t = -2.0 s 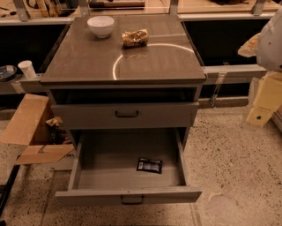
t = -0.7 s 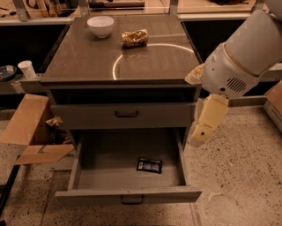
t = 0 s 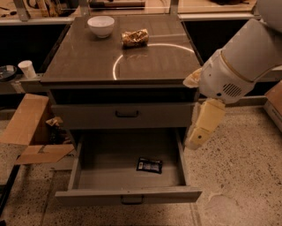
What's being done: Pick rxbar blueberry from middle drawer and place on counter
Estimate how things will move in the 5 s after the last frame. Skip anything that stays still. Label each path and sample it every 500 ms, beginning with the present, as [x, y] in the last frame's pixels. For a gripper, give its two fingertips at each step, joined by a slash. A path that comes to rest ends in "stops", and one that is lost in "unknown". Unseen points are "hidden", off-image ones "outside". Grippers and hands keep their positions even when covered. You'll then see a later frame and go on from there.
robot gripper with yellow fingers: [184, 83]/[190, 147] [175, 104]/[180, 161] [169, 120]/[172, 171] [166, 130]/[167, 176] [165, 134]/[165, 177] [164, 138]/[162, 177] [163, 141]/[161, 176] [159, 142]/[157, 177] [152, 145]/[151, 180] [148, 144]/[147, 179] [148, 146]/[145, 181]

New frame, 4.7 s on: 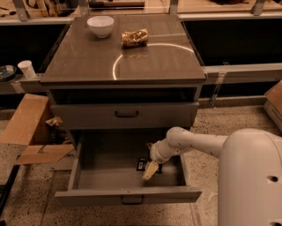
dark blue rxbar blueberry packet: [149, 166] [149, 166] [149, 166] [149, 165] [150, 165] [151, 164] [156, 161] [159, 158] [159, 157] [159, 152] [159, 141]
robot gripper with yellow fingers: [147, 144]/[145, 179] [148, 147]/[145, 182] [149, 151]/[144, 185] [150, 150]/[143, 182] [147, 153]/[143, 174] [146, 155]/[144, 167] [150, 151]/[148, 162] [152, 148]/[152, 160] [151, 147]/[152, 158] [151, 143]/[152, 154] [151, 130]/[152, 144]

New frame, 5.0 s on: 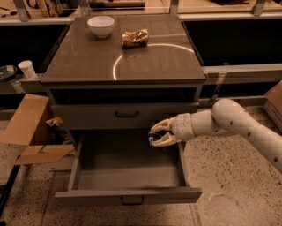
dark blue rxbar blueberry packet: [159, 141] [160, 131] [165, 109] [170, 91] [170, 81] [172, 61] [172, 50] [170, 47] [167, 46] [161, 49] [149, 61]
robot gripper with yellow fingers: [151, 130]/[152, 144] [151, 122]/[153, 134] [156, 100]/[158, 112] [160, 80]/[162, 94] [162, 70]/[163, 83] [166, 47]/[166, 61] [167, 36]/[165, 48] [164, 32]/[163, 44] [161, 31]/[160, 43] [161, 25]/[159, 47] [166, 9]/[161, 64]

